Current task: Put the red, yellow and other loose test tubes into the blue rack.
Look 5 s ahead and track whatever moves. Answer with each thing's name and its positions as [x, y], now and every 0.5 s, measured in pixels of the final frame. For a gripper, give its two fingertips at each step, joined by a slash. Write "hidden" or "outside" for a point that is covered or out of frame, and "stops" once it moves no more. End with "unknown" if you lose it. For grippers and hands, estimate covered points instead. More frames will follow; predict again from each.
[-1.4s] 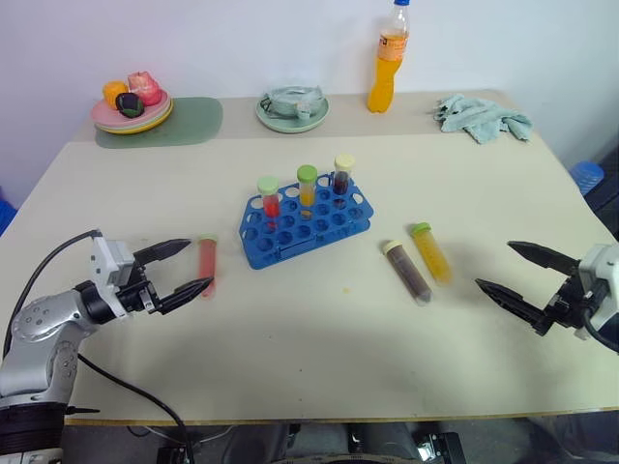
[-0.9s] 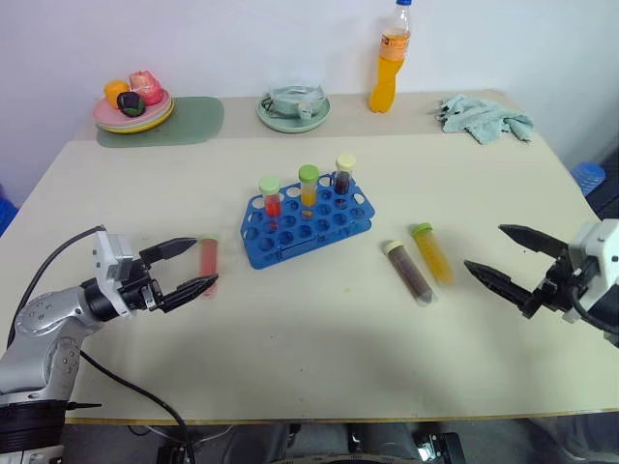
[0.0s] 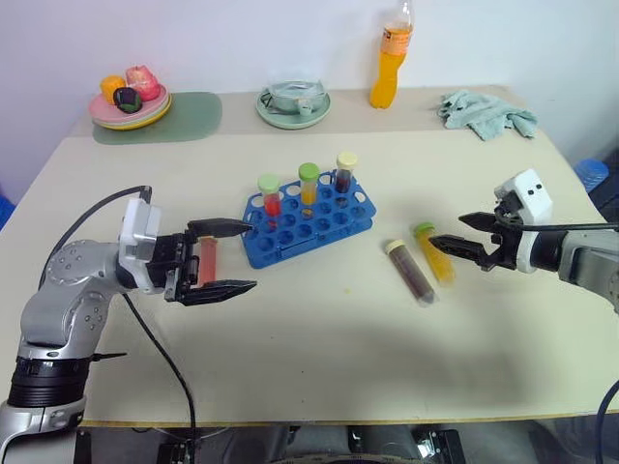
dark brown test tube with cream cap: [410, 273] [403, 275] [396, 277] [399, 276] [384, 214] [368, 153] [352, 179] [343, 182] [343, 194] [346, 200] [347, 198]
yellow test tube with green cap: [434, 253] hidden hidden hidden hidden [425, 250] stops
red test tube with light green cap: [207, 264] [207, 264] [207, 264] [208, 264] [206, 264] [204, 265] [195, 270] stops
left gripper: [254, 227]/[257, 283] [254, 232]/[257, 288] [254, 236]/[257, 292] [249, 243]/[253, 300] [239, 243]/[246, 295] [230, 243]/[239, 291] [222, 233]/[237, 280] [225, 221]/[242, 267] [225, 221]/[244, 267] [236, 217]/[255, 264] [255, 209]/[273, 256]
right gripper: [458, 218]/[428, 240] [436, 232]/[408, 252] [414, 246]/[388, 265] [404, 261]/[381, 276] [392, 197]/[368, 206] [379, 133]/[354, 137] [365, 162]/[342, 164] [354, 166]/[331, 169] [354, 165]/[321, 176] [388, 144]/[346, 170] [442, 183]/[406, 202]

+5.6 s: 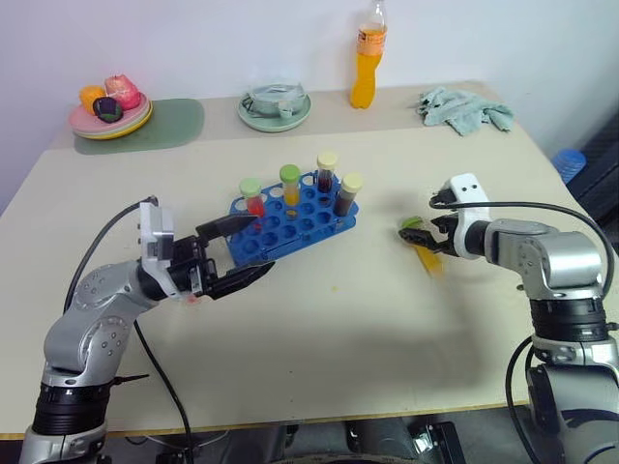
yellow test tube with green cap: [424, 246] [431, 246] [362, 216] [318, 192] [303, 202] [299, 198] [297, 197] [301, 196] [306, 194] stops
left gripper: [259, 216]/[276, 261] [248, 226]/[264, 272] [232, 225]/[251, 266] [211, 233]/[231, 271] [185, 248]/[208, 284] [178, 254]/[202, 291] [184, 254]/[207, 292] [190, 252]/[214, 289] [197, 248]/[221, 286] stops
right gripper: [432, 219]/[399, 233] [429, 230]/[407, 242] [365, 197]/[340, 206] [327, 171]/[300, 177] [310, 182]/[285, 187] [306, 179]/[281, 183] [303, 178]/[280, 184] [307, 176]/[285, 182] [313, 174]/[290, 179] stops

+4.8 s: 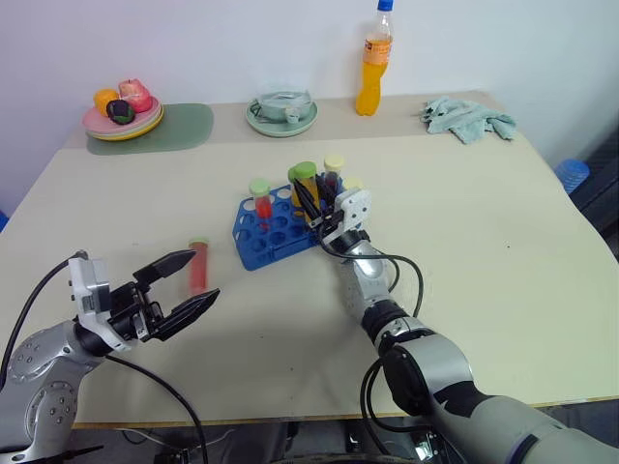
yellow test tube with green cap: [309, 194] [310, 194] [312, 194] [314, 193] [338, 196] [370, 199] [427, 262] [446, 297] [445, 295] [447, 293] [441, 290]
left gripper: [197, 251]/[220, 289] [197, 249]/[221, 286] [200, 247]/[224, 285] [203, 246]/[227, 283] [211, 248]/[234, 285] [221, 251]/[243, 288] [238, 247]/[258, 286] [247, 243]/[268, 283] [258, 233]/[281, 275] [269, 249]/[281, 301] [270, 268]/[272, 327]
right gripper: [317, 174]/[294, 178] [319, 174]/[296, 178] [322, 174]/[298, 177] [324, 173]/[300, 176] [344, 175]/[320, 184] [372, 177]/[348, 193] [414, 243]/[397, 261] [427, 274]/[419, 299] [441, 277]/[436, 308] [445, 278]/[439, 309] [435, 274]/[428, 302]

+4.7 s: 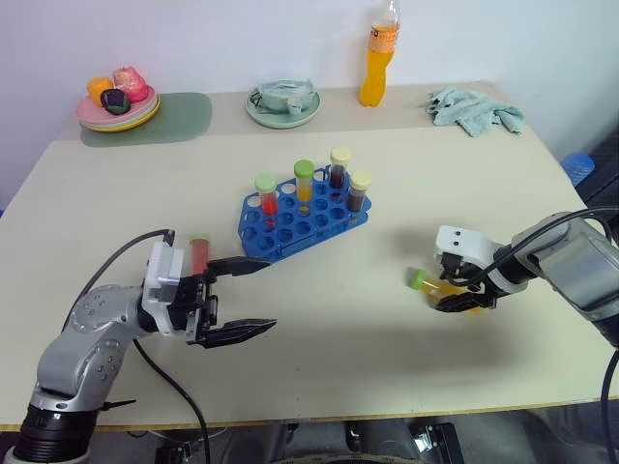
dark brown test tube with cream cap: [357, 195] [354, 195] [351, 195] [355, 195] [348, 196] [344, 196] [344, 197] [343, 196] [345, 196] [351, 197] [351, 197]
yellow test tube with green cap: [448, 293] [436, 288] [424, 282] [310, 194] [304, 198] [307, 198] [309, 201] [307, 210] [311, 211] [317, 211] [317, 211]
left gripper: [272, 263]/[277, 322] [268, 272]/[269, 331] [265, 280]/[262, 340] [225, 224]/[253, 263] [213, 217]/[247, 250] [211, 213]/[246, 246] [212, 213]/[247, 247] [212, 216]/[247, 248] [182, 211]/[223, 229] [203, 232]/[184, 244] [211, 230]/[176, 244]
right gripper: [441, 276]/[434, 307] [431, 273]/[423, 298] [422, 269]/[412, 289] [322, 182]/[297, 200] [315, 190]/[290, 198] [317, 191]/[293, 196] [320, 195]/[296, 201] [318, 182]/[287, 210] [336, 200]/[314, 238] [368, 206]/[355, 255] [370, 200]/[358, 249]

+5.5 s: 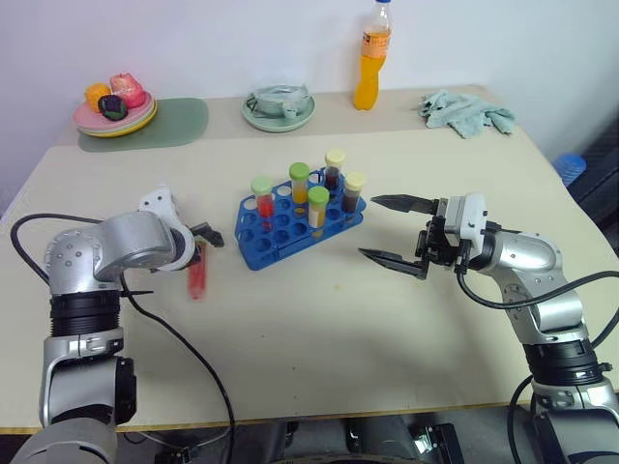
red test tube with light green cap: [196, 268] [207, 264] [220, 259] [230, 256] [229, 256] [228, 257] [207, 263] [213, 263] [200, 269] [203, 186] [260, 194]
left gripper: [221, 245]/[184, 259] [217, 238]/[192, 253] [213, 236]/[198, 249] [215, 234]/[192, 251] [214, 244]/[190, 258] [230, 249]/[205, 260] [224, 252]/[194, 263] [222, 256]/[201, 264] [210, 259]/[190, 267] [216, 186]/[195, 183] [272, 196]/[250, 187]
right gripper: [369, 199]/[357, 248] [369, 199]/[357, 248] [369, 199]/[356, 249] [367, 202]/[355, 251] [366, 201]/[354, 251] [366, 201]/[354, 250] [366, 202]/[354, 250] [367, 202]/[354, 250] [363, 204]/[351, 252] [368, 237]/[358, 283] [391, 258]/[373, 302]

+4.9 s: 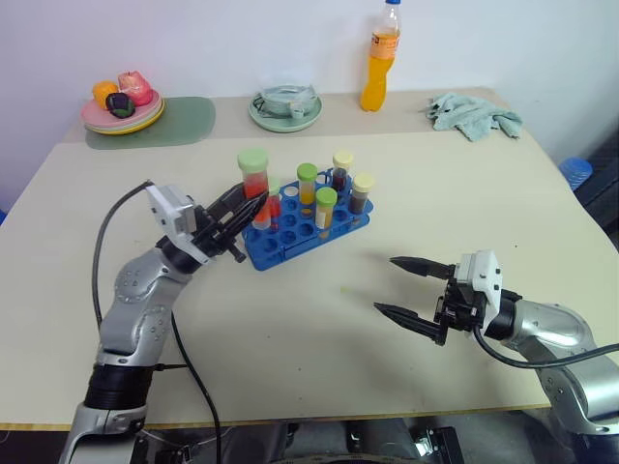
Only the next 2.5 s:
red test tube with light green cap: [256, 189] [276, 211] [291, 212] [296, 215] [295, 229] [294, 232]
left gripper: [269, 191]/[246, 183] [286, 213]/[267, 204] [301, 216]/[283, 205] [305, 220]/[289, 209] [322, 230]/[302, 204] [276, 257]/[254, 229]
right gripper: [390, 259]/[373, 304] [394, 254]/[370, 296] [390, 251]/[366, 293] [390, 247]/[365, 287] [392, 247]/[369, 288] [426, 237]/[397, 269]

